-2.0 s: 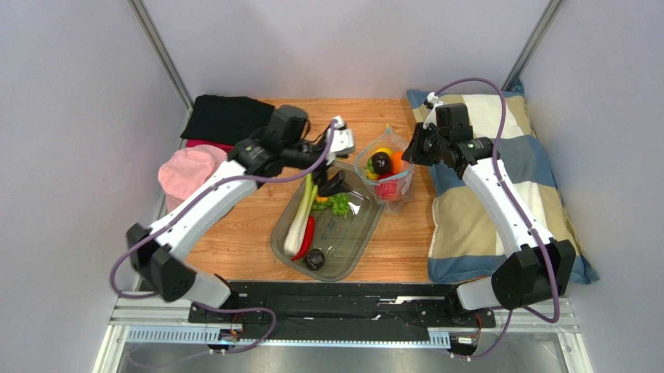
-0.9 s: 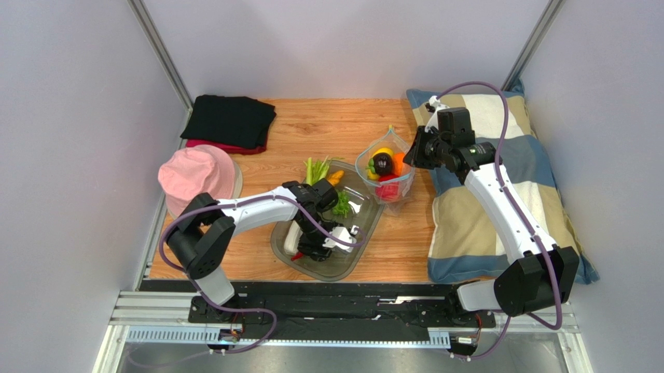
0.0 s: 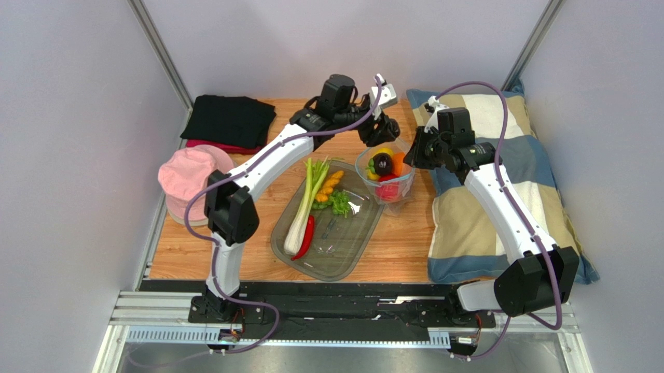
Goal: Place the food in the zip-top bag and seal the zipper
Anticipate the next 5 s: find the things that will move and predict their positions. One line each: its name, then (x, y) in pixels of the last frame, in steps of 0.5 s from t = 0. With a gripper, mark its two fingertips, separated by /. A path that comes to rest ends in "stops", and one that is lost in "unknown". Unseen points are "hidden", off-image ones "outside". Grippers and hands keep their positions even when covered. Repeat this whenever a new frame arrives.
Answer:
dark round fruit: (389, 130) (372, 165) (372, 173) stops
orange ginger root: (329, 187) (329, 187) (329, 187) (329, 187) (331, 183) (333, 181) (323, 201) (331, 233) (333, 236) stops
green and white celery stalk: (303, 210) (303, 210) (303, 210) (303, 210) (304, 205) (306, 199) stops
red chili pepper: (306, 238) (306, 238) (306, 238) (306, 238) (304, 234) (304, 227) stops
left gripper: (379, 140)/(398, 133) (364, 172)/(384, 163) (330, 172)/(351, 166) (300, 213)/(317, 209) (319, 202)/(339, 188) (318, 189)/(330, 182) (317, 168)/(329, 163) (317, 195)/(335, 189) (318, 214)/(336, 211) (309, 234)/(329, 226) (303, 242)/(324, 236)

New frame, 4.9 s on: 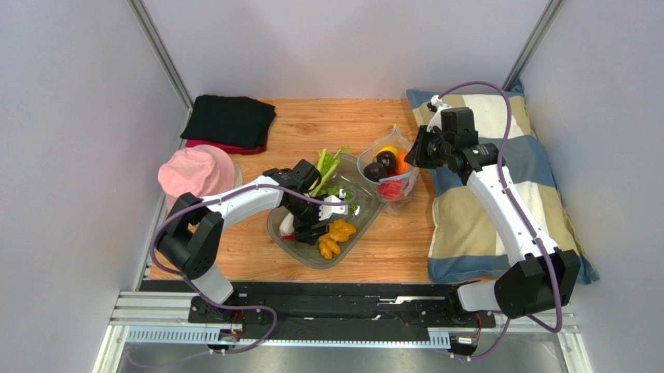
orange ginger root: (335, 237) (336, 238) (336, 237) (338, 224) (359, 180) (375, 159) (376, 164) (386, 173) (392, 167) (393, 166) (405, 163)
clear zip-top bag: (389, 171) (389, 171) (389, 171) (389, 171) (388, 172) (387, 172) (386, 174) (388, 176) (388, 173) (388, 173) (397, 160)
left gripper: (302, 242)/(324, 236) (306, 240)/(326, 234) (310, 234)/(325, 229) (315, 215)/(325, 213) (340, 174)/(349, 171) (360, 153)/(369, 150) (368, 159)/(377, 156) (374, 171)/(386, 166) (334, 159)/(352, 147) (342, 161)/(358, 155) (382, 151)/(390, 148)
right gripper: (405, 161)/(407, 164) (405, 161)/(407, 164) (405, 162)/(407, 165) (405, 162)/(407, 165) (404, 160)/(406, 163) (403, 157)/(405, 160) (398, 159)/(400, 162) (401, 159)/(403, 163) (402, 159)/(405, 162) (402, 159)/(404, 162) (414, 150)/(417, 154)

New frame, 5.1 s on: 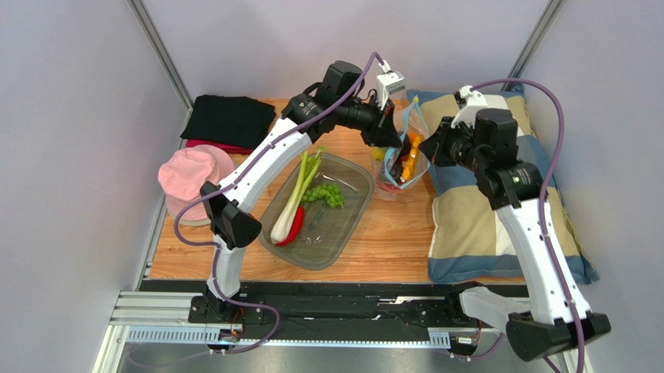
dark round fruit: (393, 171) (385, 193) (367, 225) (361, 222) (359, 223) (359, 225) (359, 225) (362, 226) (358, 227) stops
orange ginger root: (410, 162) (397, 197) (380, 227) (375, 223) (377, 220) (379, 223) (379, 225) (378, 226) (374, 237) stops
clear zip-top bag: (400, 155) (394, 195) (382, 218) (377, 217) (379, 216) (379, 217) (379, 218) (380, 220) (379, 229) (375, 229) (374, 230)
dark purple eggplant: (403, 151) (396, 174) (391, 201) (388, 194) (388, 191) (389, 195) (389, 196) (390, 197) (394, 212) stops
red round fruit: (387, 183) (380, 219) (365, 246) (361, 245) (362, 243) (361, 246) (361, 247) (361, 246) (360, 253) stops
orange fruit: (416, 163) (409, 197) (394, 225) (392, 224) (395, 219) (395, 221) (395, 222) (398, 219) (402, 236) (400, 232) (397, 233)
yellow fruit: (382, 153) (385, 182) (369, 208) (369, 208) (370, 205) (369, 208) (369, 208) (372, 208) (377, 215) (373, 217) (371, 217)
left gripper: (395, 146)/(400, 144) (387, 168)/(392, 166) (381, 200)/(386, 198) (374, 198)/(379, 196) (375, 195)/(380, 193) (377, 202)/(382, 200) (377, 202)/(382, 200) (376, 198)/(382, 196) (355, 188)/(385, 186) (366, 209)/(394, 207) (371, 209)/(393, 205)
right gripper: (419, 147)/(422, 151) (412, 179)/(414, 183) (400, 203)/(396, 213) (417, 184)/(403, 208) (431, 152)/(426, 181) (411, 153)/(410, 182) (404, 168)/(408, 188) (403, 179)/(405, 182) (406, 199)/(409, 202) (401, 198)/(403, 201) (398, 198)/(400, 201)

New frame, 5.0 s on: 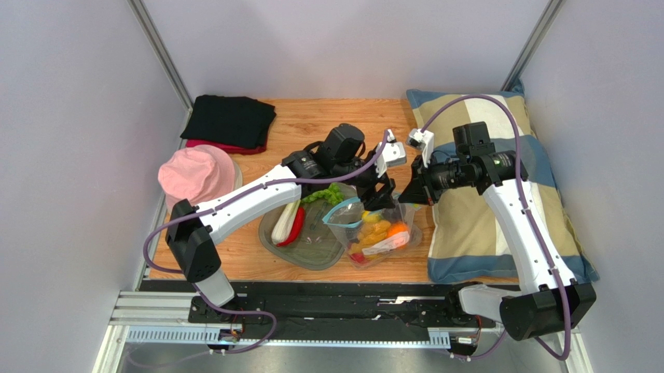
orange ginger root: (370, 235) (363, 231) (355, 234) (356, 234) (357, 235) (358, 237) (358, 238) (358, 237) (359, 235) (361, 233) (368, 231)
clear zip-top bag: (374, 230) (366, 227) (360, 233) (360, 232) (360, 232) (360, 232) (360, 234) (360, 232) (364, 229) (368, 229) (374, 226)
red round fruit: (359, 254) (356, 255) (347, 262) (347, 261) (348, 259) (348, 260) (348, 260) (348, 260) (349, 257) (352, 253) (354, 250)
orange fruit: (397, 233) (391, 229) (382, 238) (383, 236) (384, 235) (386, 239) (386, 241) (386, 240) (388, 239) (391, 236) (394, 231)
yellow fruit: (371, 217) (365, 215) (358, 221) (359, 219) (360, 219) (362, 220) (363, 221) (364, 219) (367, 217) stops
left gripper: (371, 209)/(393, 205) (371, 204)/(376, 202) (364, 211)/(370, 209) (366, 210)/(371, 208) (368, 208)/(375, 206) (378, 200)/(396, 197) (392, 204)/(404, 201) (397, 203)/(403, 200) (388, 205)/(393, 203) (363, 210)/(368, 208) (328, 222)/(332, 219)
right gripper: (398, 198)/(400, 201) (407, 184)/(398, 207) (408, 186)/(401, 205) (404, 194)/(398, 207) (401, 199)/(399, 207) (400, 201)/(399, 205) (402, 202)/(401, 206) (403, 201)/(403, 205) (407, 199)/(407, 202) (414, 195)/(414, 199) (423, 191)/(424, 194)

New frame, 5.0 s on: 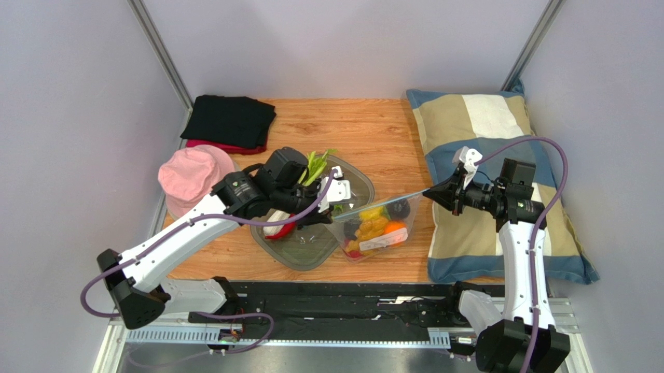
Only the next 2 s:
left gripper: (329, 222)/(333, 219) (315, 230)/(319, 227) (307, 216)/(315, 211) (287, 216)/(311, 207) (270, 155)/(293, 144)
right gripper: (422, 192)/(423, 195) (430, 182)/(430, 189) (434, 168)/(421, 190) (426, 160)/(444, 179) (431, 148)/(447, 165)

